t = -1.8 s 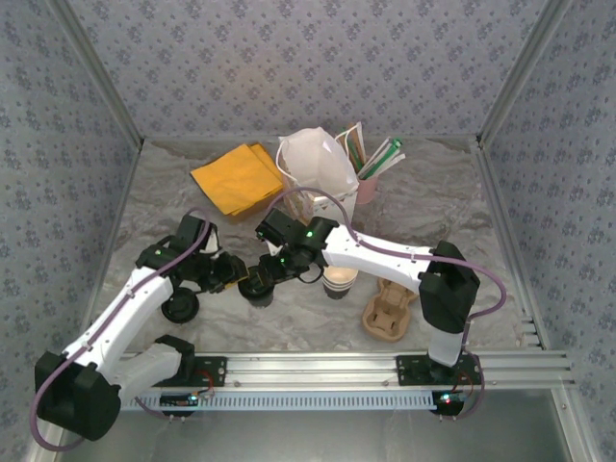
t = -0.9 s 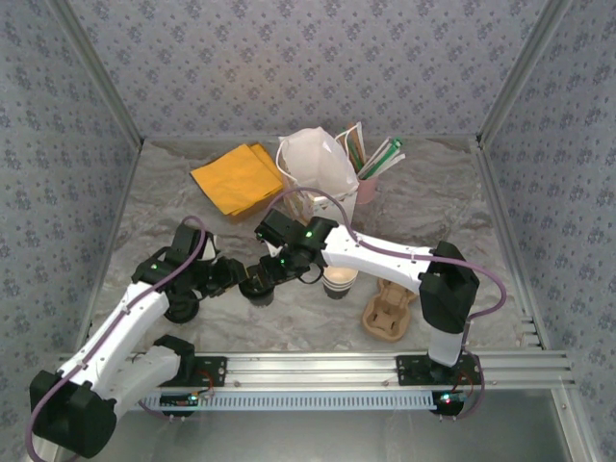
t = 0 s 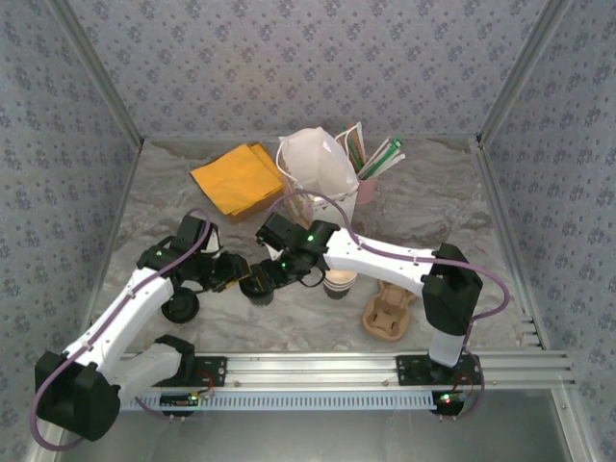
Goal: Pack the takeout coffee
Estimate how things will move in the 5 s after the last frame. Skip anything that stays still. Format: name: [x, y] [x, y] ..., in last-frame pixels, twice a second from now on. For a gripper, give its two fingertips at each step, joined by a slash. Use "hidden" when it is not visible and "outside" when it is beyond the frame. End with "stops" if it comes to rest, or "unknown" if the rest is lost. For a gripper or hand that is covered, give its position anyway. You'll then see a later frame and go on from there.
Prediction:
brown pulp cup carrier: [393, 299] [393, 299] [393, 299] [393, 299] [393, 299] [393, 299] [393, 299] [393, 299] [393, 299] [394, 286] [398, 268]
brown pulp cup carrier: [393, 301] [393, 301] [393, 301] [393, 301] [393, 301] [393, 301] [393, 301] [393, 301] [393, 301] [394, 288] [398, 270]
robot's left gripper: [239, 279]/[248, 273] [242, 277]/[250, 272] [238, 282]/[245, 277] [235, 279]/[245, 273] [226, 266]/[247, 252] [231, 235]/[261, 220] [241, 216]/[273, 204] [271, 219]/[304, 214] [274, 221]/[308, 218] stops
robot's right gripper: [266, 285]/[277, 281] [267, 284]/[278, 280] [264, 285]/[275, 280] [260, 284]/[275, 277] [262, 267]/[283, 258] [290, 217]/[328, 209] [338, 186]/[377, 188] [406, 259]/[424, 269] [399, 311]/[414, 319] [398, 300]/[411, 308] [402, 267]/[418, 274]

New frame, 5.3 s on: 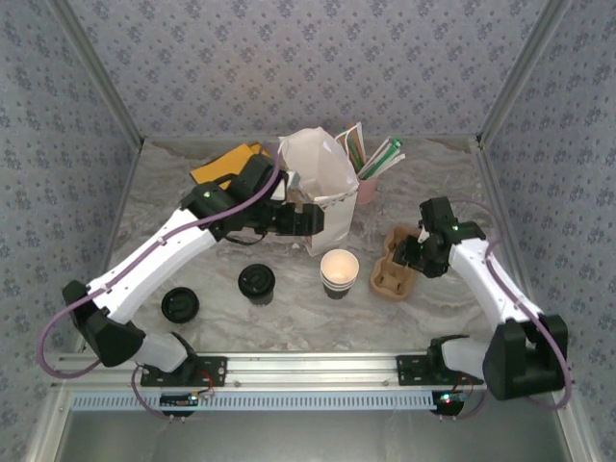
robot's left gripper: [286, 225]/[319, 224] [348, 229]/[372, 235] [367, 238]/[384, 244] [374, 240]/[386, 245] [378, 245]/[390, 250] [377, 253]/[390, 258] [374, 255]/[390, 261] stops
robot's right gripper: [399, 261]/[415, 268] [405, 279]/[416, 287] [406, 287]/[413, 294] [404, 286]/[410, 292] [402, 283]/[407, 288] stops

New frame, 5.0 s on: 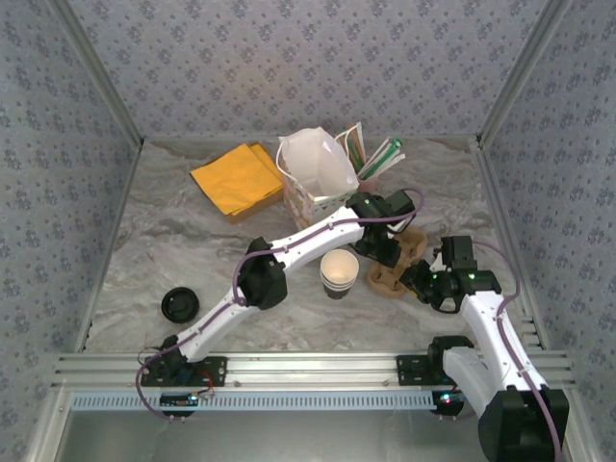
brown pulp cup carrier: [398, 260] [398, 260] [398, 260] [398, 260] [401, 257] [405, 244] [415, 202] [405, 158] [392, 140] stops
robot's left gripper: [374, 258]/[388, 264] [374, 258]/[388, 263] [374, 258]/[388, 264] [375, 259]/[389, 264] [375, 247]/[393, 253] [371, 214]/[392, 219] [368, 198]/[391, 202] [357, 171]/[376, 174] [359, 167]/[370, 168] [365, 167]/[368, 167] [364, 166]/[366, 166]
robot's right gripper: [401, 281]/[407, 287] [400, 278]/[406, 285] [403, 271]/[406, 277] [402, 275]/[404, 279] [404, 275]/[405, 277] [406, 267]/[407, 268] [418, 230]/[419, 231] [415, 185]/[416, 186] [398, 171]/[399, 171] [396, 168]/[406, 174] [394, 170]/[405, 176]

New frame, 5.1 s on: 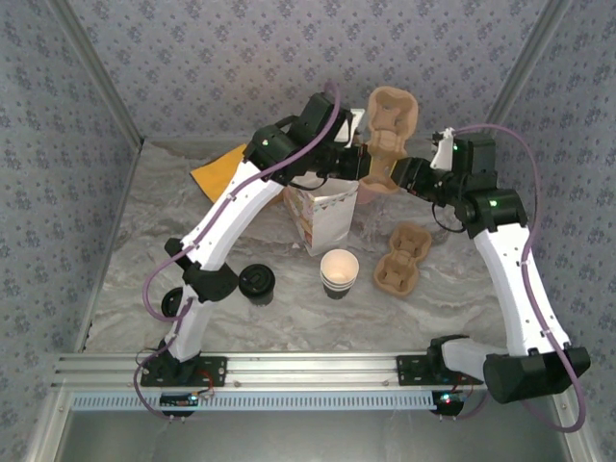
brown pulp cup carrier: [388, 141] [390, 142] [391, 141] [384, 136] [344, 130] [317, 142] [317, 158] [317, 170] [319, 172] stops
robot's left gripper: [365, 167]/[367, 167] [366, 168]/[368, 168] [337, 161]/[360, 163] [260, 173]/[288, 169] [276, 180]/[301, 176] [260, 170]/[284, 162] [263, 172]/[287, 166] [277, 167]/[293, 162] [285, 155]/[287, 155] [285, 156]/[286, 155] [284, 161]/[285, 161]
robot's right gripper: [393, 171]/[403, 176] [393, 173]/[396, 175] [395, 172]/[397, 174] [388, 168]/[390, 168] [358, 160]/[360, 160] [335, 162]/[337, 162] [337, 176]/[339, 176] [333, 186]/[335, 186] [334, 188]/[336, 188] [331, 196]/[332, 196] [333, 188]/[335, 188]

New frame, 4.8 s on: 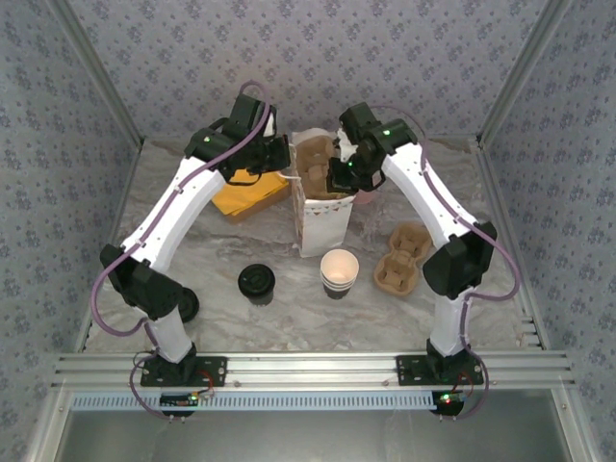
brown pulp cup carrier: [321, 174] [322, 172] [323, 171] [324, 171] [325, 172] [325, 172] [326, 173] [326, 174] [329, 177] [333, 180] [334, 181]
white paper bag: [321, 194] [321, 193] [321, 192] [322, 192] [323, 193] [323, 193] [324, 193] [324, 193] [327, 195] [333, 198] [336, 198]
robot's left gripper: [285, 158]/[285, 158] [283, 163]/[284, 162] [276, 168]/[277, 168] stops
robot's right gripper: [331, 192]/[333, 192] [333, 189]/[335, 189] [332, 190]/[335, 191] [334, 191]/[337, 192] [334, 191]/[339, 192] [335, 191]/[339, 192] [336, 189]/[341, 191] [338, 190]/[341, 192] [332, 187]/[346, 193] [334, 186]/[353, 193] [335, 182]/[356, 188]

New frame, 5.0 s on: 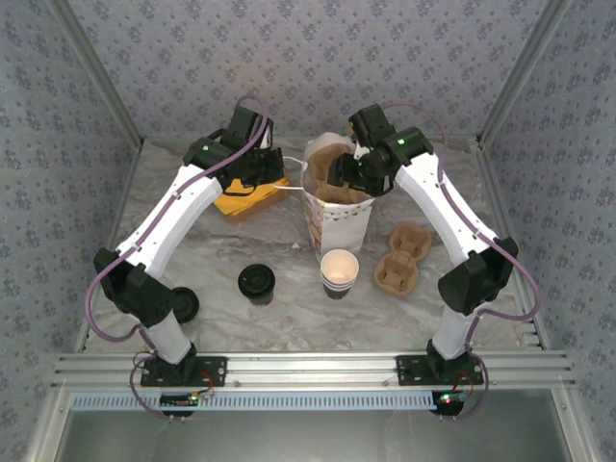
brown pulp cup carrier: [334, 181] [332, 185] [331, 214] [331, 214] [331, 214] [331, 214] [331, 214] [328, 213] [304, 218] [286, 223] [284, 224]
white paper bag: [336, 198] [334, 199] [334, 199] [334, 199] [334, 199] [334, 199] [334, 199] [326, 199] [304, 203] [288, 208] [285, 209]
robot's left gripper: [277, 172]/[277, 172] [277, 172]/[278, 172] [278, 172]/[279, 172] [278, 172]/[279, 172] [278, 172]/[279, 172] [279, 173]/[280, 173] [279, 173]/[280, 173] [275, 171]/[276, 170] [251, 162]/[252, 162] [239, 161]/[240, 161] [235, 165]/[252, 161]
robot's right gripper: [335, 182]/[356, 188] [334, 177]/[352, 179] [330, 173]/[346, 174] [329, 171]/[345, 172] [328, 177]/[343, 177] [329, 178]/[343, 179] [326, 173]/[347, 174] [320, 161]/[358, 162] [315, 166]/[354, 165] [313, 170]/[351, 169] [318, 173]/[356, 176]

